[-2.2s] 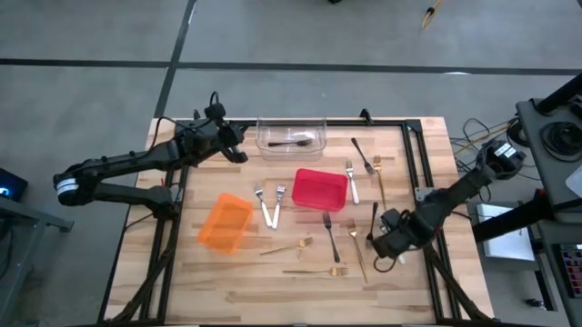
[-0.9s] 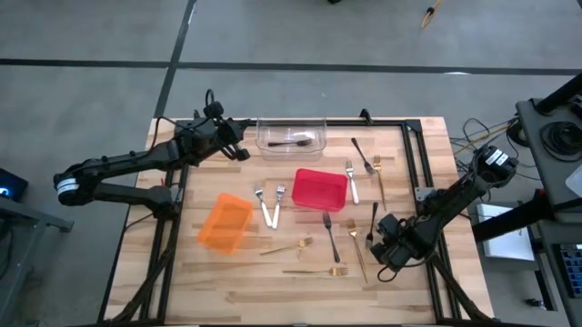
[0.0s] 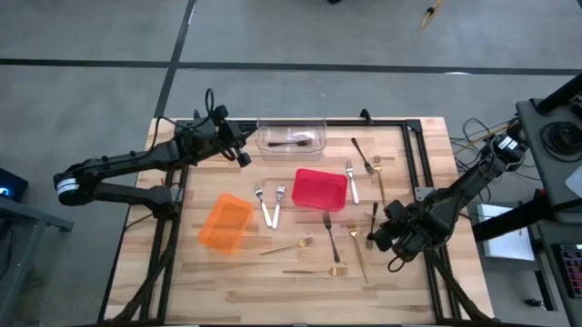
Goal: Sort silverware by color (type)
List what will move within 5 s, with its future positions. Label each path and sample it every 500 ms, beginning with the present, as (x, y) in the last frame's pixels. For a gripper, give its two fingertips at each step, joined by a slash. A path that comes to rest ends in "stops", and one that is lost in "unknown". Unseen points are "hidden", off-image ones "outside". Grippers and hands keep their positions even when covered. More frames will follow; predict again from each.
white-handled fork: (393, 243) (393, 243) (393, 243) (392, 243) (391, 243) (391, 243) (389, 232) (369, 197) (344, 179) (329, 179) (324, 185)
robot's right gripper: (381, 227)/(381, 226) (379, 224)/(379, 224) (382, 230)/(384, 227) (380, 234)/(386, 226) (380, 233)/(386, 226) (382, 231)/(383, 230) (384, 223)/(385, 222) (365, 198)/(366, 196) (340, 187)/(341, 186) (325, 185)/(325, 184) (322, 192)/(323, 192)

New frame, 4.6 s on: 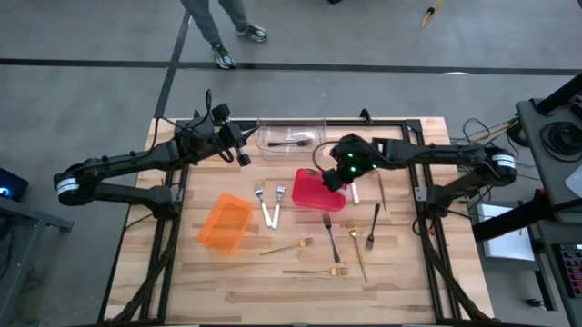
white-handled fork: (326, 179) (324, 186) (322, 191) stops
robot's right gripper: (323, 184)/(324, 184) (321, 194)/(323, 194) (320, 197)/(321, 197) (319, 195)/(321, 195) (320, 195)/(321, 195) (320, 194)/(322, 193) (320, 194)/(322, 193) (319, 193)/(322, 192) (316, 193)/(322, 190) (313, 192)/(315, 186) (303, 169)/(304, 162)

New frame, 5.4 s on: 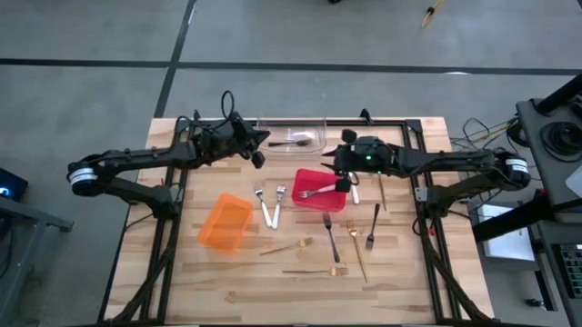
robot's left gripper: (270, 132)/(270, 132) (296, 132)/(296, 132) (287, 148)/(287, 148) (293, 154)/(293, 154) (288, 162)/(288, 162) (274, 168)/(274, 168) (269, 180)/(269, 180) (268, 179)/(268, 179) (262, 182)/(263, 185) (257, 180)/(259, 189) (256, 179)/(259, 189)
robot's right gripper: (321, 162)/(322, 155) (334, 155)/(335, 148) (334, 151)/(335, 144) (331, 154)/(332, 148) (331, 152)/(332, 147) (342, 132)/(345, 129) stops

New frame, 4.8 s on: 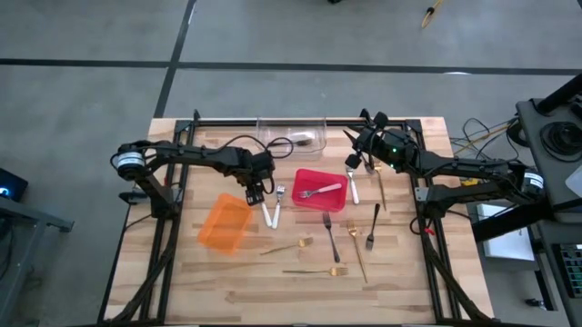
white-handled fork: (264, 206) (264, 206) (264, 206) (264, 206) (264, 207) (265, 207) (264, 205) (262, 202) (263, 199) (264, 197) (265, 194)
robot's left gripper: (255, 180)/(258, 190) (257, 179)/(260, 189) (256, 180)/(259, 189) (256, 181)/(259, 191) (257, 183)/(259, 189) (258, 185)/(258, 187) (258, 184)/(258, 184) (257, 180)/(257, 180) (261, 173)/(261, 173) stops
robot's right gripper: (343, 130)/(346, 126) (343, 130)/(346, 126) (343, 130)/(346, 126) (343, 130)/(346, 126) (343, 130)/(346, 126) (343, 130)/(346, 127) (343, 130)/(346, 127) (343, 130)/(346, 127) (343, 130)/(346, 127) (329, 146)/(330, 142) (296, 168)/(296, 164)

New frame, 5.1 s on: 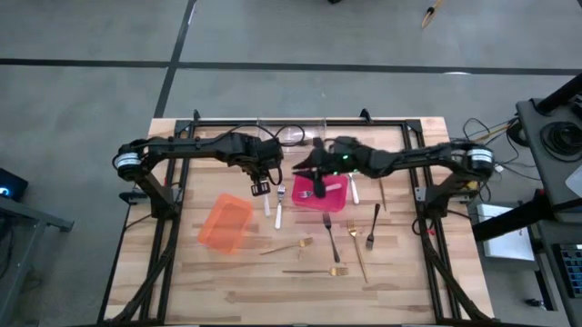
white-handled fork: (266, 193) (266, 193) (266, 193) (267, 194) (266, 196) (267, 196) (266, 188) (277, 175) (291, 172) (295, 170) (294, 169)
robot's left gripper: (263, 172)/(263, 172) (263, 172)/(263, 172) (264, 172)/(264, 172) (266, 173)/(266, 173) (268, 176)/(268, 176) (268, 177)/(268, 177) (270, 170)/(270, 172) (263, 152)/(264, 161) (271, 156)/(272, 166) (288, 164)/(290, 177) (300, 168)/(301, 179)
robot's right gripper: (291, 173)/(291, 169) (274, 183)/(274, 179) (273, 179)/(273, 175) (272, 188)/(272, 178) (266, 190)/(265, 179) (264, 186)/(264, 180) (263, 179)/(263, 179) (276, 173)/(276, 173) (291, 170)/(291, 169) stops

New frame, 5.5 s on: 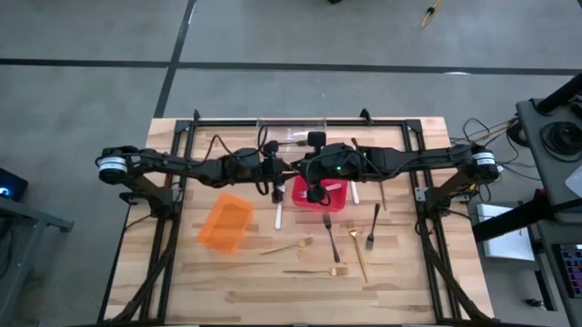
white-handled fork: (292, 167) (293, 158) (297, 138) (296, 135) (294, 135) (293, 135) (293, 135) (293, 135) (296, 136) (309, 146) (314, 165)
robot's left gripper: (301, 169)/(301, 171) (302, 162)/(302, 163) (296, 139)/(297, 140) (294, 128)/(294, 129) (295, 129)/(295, 130) (295, 130)/(296, 131) (299, 136)/(299, 137) (298, 135)/(300, 138) (296, 131)/(301, 142) (273, 129)/(279, 140) (254, 125)/(260, 137)
robot's right gripper: (291, 166)/(291, 165) (290, 161)/(291, 153) (296, 140)/(299, 133) (293, 145)/(295, 140) (289, 145)/(295, 137) (286, 137)/(293, 129) (285, 136)/(291, 129) (288, 133)/(289, 132) (290, 133)/(291, 132) (304, 151)/(304, 150) (308, 173)/(307, 172)

